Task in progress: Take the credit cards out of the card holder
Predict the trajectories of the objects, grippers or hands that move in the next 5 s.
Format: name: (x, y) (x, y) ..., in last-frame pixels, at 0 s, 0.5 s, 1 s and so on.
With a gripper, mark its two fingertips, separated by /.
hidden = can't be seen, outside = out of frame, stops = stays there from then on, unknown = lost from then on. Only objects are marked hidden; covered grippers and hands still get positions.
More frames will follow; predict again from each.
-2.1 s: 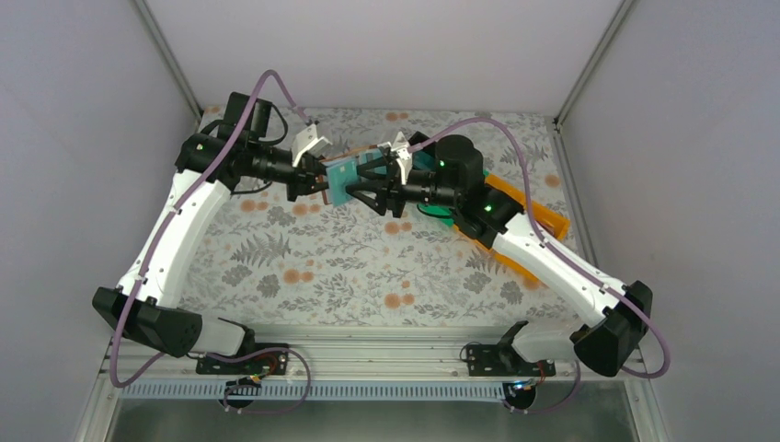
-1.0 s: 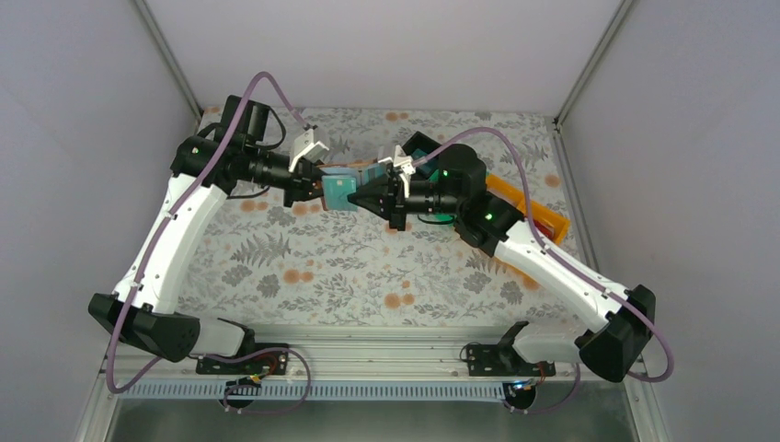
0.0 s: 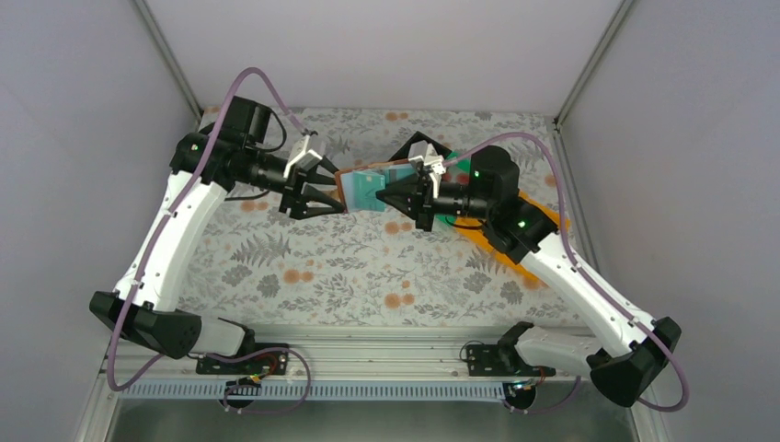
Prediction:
brown card holder with blue sleeves: (375, 187) (368, 193) (370, 194) (369, 193) (367, 194) (374, 194) (375, 195) (367, 216) (358, 237) (351, 253) (351, 253)
teal credit card: (369, 190) (357, 199) (359, 201) (358, 198) (358, 198) (369, 198) (375, 198) (387, 195) (398, 192) (400, 195) (375, 214)
robot's left gripper: (348, 182)/(344, 208) (353, 195)/(352, 197) (353, 196)/(353, 198) (352, 195)/(352, 197) (350, 194)/(350, 196) (354, 196)/(353, 201) (354, 196)/(354, 198) (339, 203)/(339, 204) (337, 243)/(337, 244) (297, 214)/(308, 222) (344, 180)/(342, 211)
robot's right gripper: (378, 193)/(378, 192) (367, 202)/(368, 195) (378, 201)/(380, 193) (373, 196)/(374, 194) (368, 198)/(368, 197) (380, 197)/(381, 196) (388, 197)/(388, 196) (432, 180)/(433, 179) (429, 180)/(430, 180) (412, 194)/(412, 194) (375, 221)/(376, 220)

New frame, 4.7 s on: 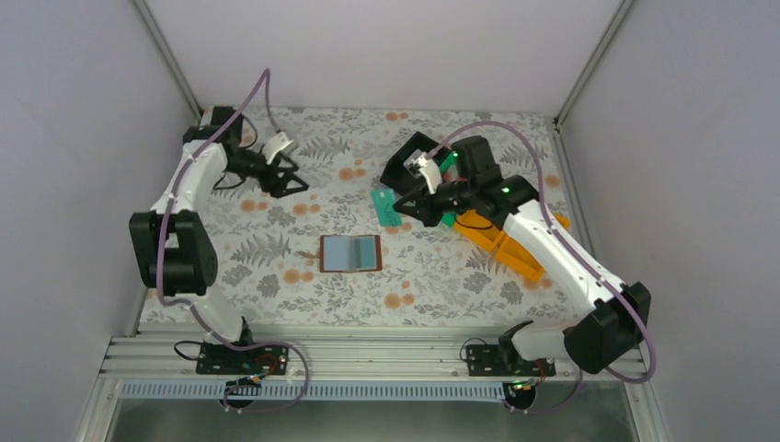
teal credit card: (386, 206) (364, 221) (352, 192) (343, 148) (343, 140) (349, 146) (366, 122) hidden hidden (417, 162) (415, 162)
robot's left gripper: (299, 169)/(309, 188) (350, 200)/(347, 222) (348, 203)/(348, 203) (331, 142)/(331, 142) (332, 143)/(332, 143) (339, 152)/(339, 152) (337, 159)/(342, 146) (290, 157)/(308, 149) (288, 164)/(308, 160) stops
robot's right gripper: (394, 207)/(395, 207) (367, 223)/(368, 222) (370, 208)/(377, 198) (354, 182)/(368, 157) (338, 177)/(339, 159) (345, 156)/(346, 149) (352, 140)/(352, 139) (410, 136)/(410, 135) (421, 148)/(421, 147) stops

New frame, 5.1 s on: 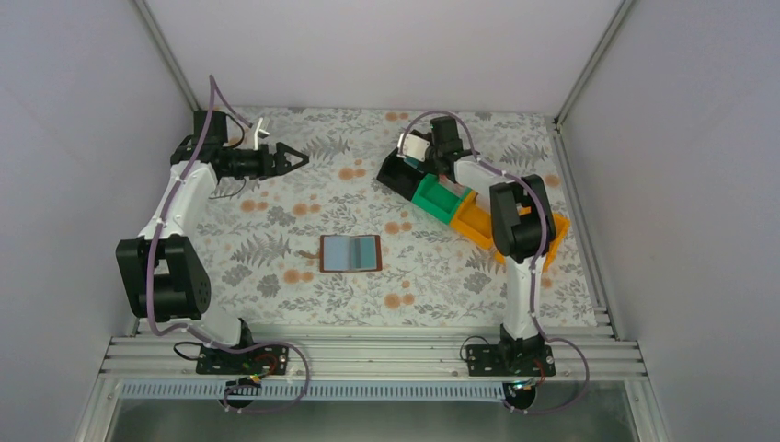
teal credit card: (414, 161) (414, 161) (414, 163) (416, 162) (419, 167) hidden hidden hidden (412, 190) hidden (405, 183)
black bin: (407, 168) (406, 168) (406, 168) (407, 168) (406, 170) (401, 180) (396, 202) (397, 202) (397, 196) (398, 192) (399, 187)
green bin: (445, 192) (444, 192) (444, 191) (445, 190) (443, 193) (440, 200) (441, 212) (440, 212) (439, 209) (441, 207) (444, 200)
robot's left gripper: (290, 164)/(308, 159) (291, 164)/(308, 159) (291, 164)/(307, 159) (290, 164)/(307, 159) (290, 164)/(307, 160) (291, 164)/(308, 160) (291, 164)/(308, 160) (291, 163)/(308, 160) (291, 163)/(308, 160) (291, 206)/(311, 199) (304, 243)/(326, 237)
robot's right gripper: (419, 150)/(419, 149) (415, 151)/(420, 138) (410, 151)/(419, 131) (402, 130)/(406, 127) (399, 165)/(399, 165) (393, 192)/(393, 192) (389, 215)/(390, 215) (391, 204)/(391, 204) (395, 190)/(396, 189) (382, 158)/(389, 151) (369, 264)/(383, 258)

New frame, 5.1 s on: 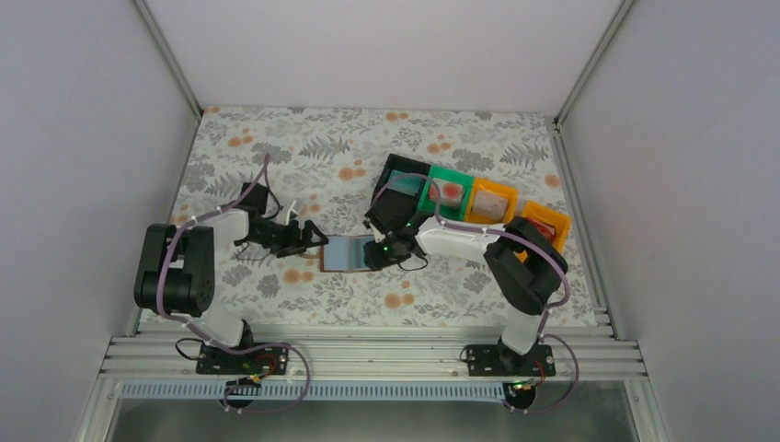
brown card holder with blue sleeves: (351, 253) (346, 253) (344, 203) (347, 172) (356, 182) (356, 184) (362, 192) (363, 194) (362, 194) (362, 190) (363, 183)
robot's left gripper: (305, 249)/(327, 241) (329, 253)/(336, 250) (334, 194)/(334, 194) (332, 167)/(332, 169) (339, 176)/(339, 177) (342, 183)/(342, 185) (343, 185)/(343, 187) (344, 182)/(344, 184) (343, 183)/(343, 185) (343, 182)/(343, 184) (345, 172)/(345, 174)
robot's right gripper: (366, 263)/(380, 259) (357, 261)/(364, 259) (366, 220)/(381, 213) (388, 191)/(405, 167) (387, 187)/(398, 171) (381, 184)/(386, 174) (383, 212)/(388, 186) (396, 221)/(400, 197) (396, 207)/(399, 195) (386, 208)/(390, 192) (389, 217)/(395, 191)

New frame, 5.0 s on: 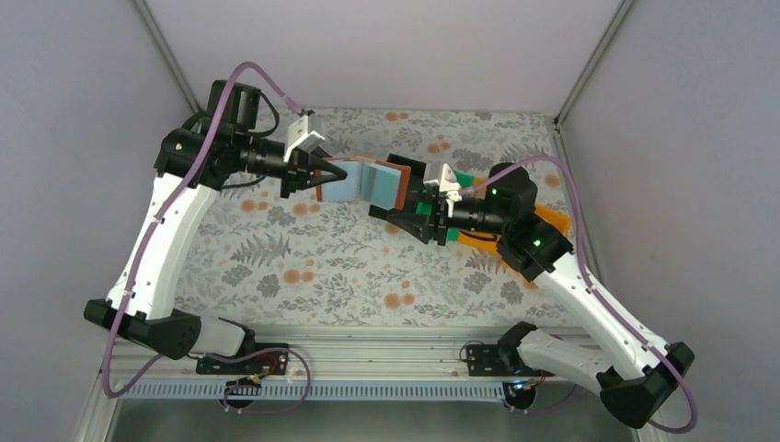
brown card holder with blue sleeves: (363, 182) (363, 184) (362, 187) (363, 187) (364, 178) (363, 163) (361, 154) (364, 154) (362, 156) stops
robot's left gripper: (345, 172)/(345, 174) (345, 173)/(345, 175) (345, 176)/(345, 178) (346, 176)/(346, 178) (348, 170)/(349, 177) (346, 154)/(353, 192) (346, 142)/(359, 180) (351, 145)/(365, 176) (351, 157)/(354, 164) (343, 163)/(344, 166) (339, 159)/(340, 161)
robot's right gripper: (389, 217)/(395, 192) (394, 207)/(399, 191) (395, 197)/(400, 183) (387, 197)/(391, 185) (382, 189)/(383, 186) (377, 169)/(379, 167) (376, 162)/(378, 161) (375, 160)/(376, 159) (376, 165)/(377, 163) (401, 162)/(410, 153) (358, 186)/(360, 177)

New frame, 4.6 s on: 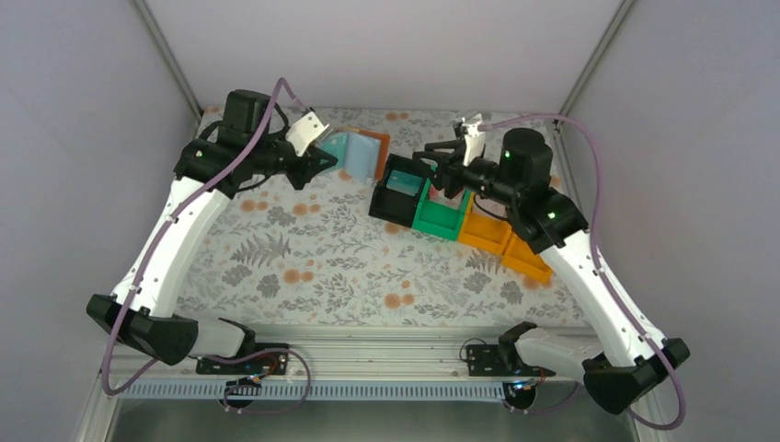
brown card holder with blue sleeves: (353, 155) (358, 158) (358, 166) (358, 171) (353, 160) (349, 148) (347, 141) (359, 158) (365, 170) (359, 173) (356, 179)
robot's left gripper: (334, 158)/(335, 160) (346, 169)/(347, 171) (349, 185)/(349, 188) (348, 184)/(349, 186) (351, 174)/(352, 176) (337, 150)/(338, 152) (336, 151)/(338, 153) (353, 176)/(353, 178) (352, 184)/(352, 186) (348, 185)/(348, 188) (346, 190)/(346, 193)
robot's right gripper: (413, 155)/(424, 148) (352, 183)/(355, 176) (358, 183)/(360, 177) (356, 184)/(357, 178) (351, 204)/(352, 193) (377, 163)/(387, 159) (325, 203)/(329, 192) (354, 186)/(356, 176) (361, 181)/(363, 171) (353, 187)/(355, 175) (351, 190)/(352, 182)

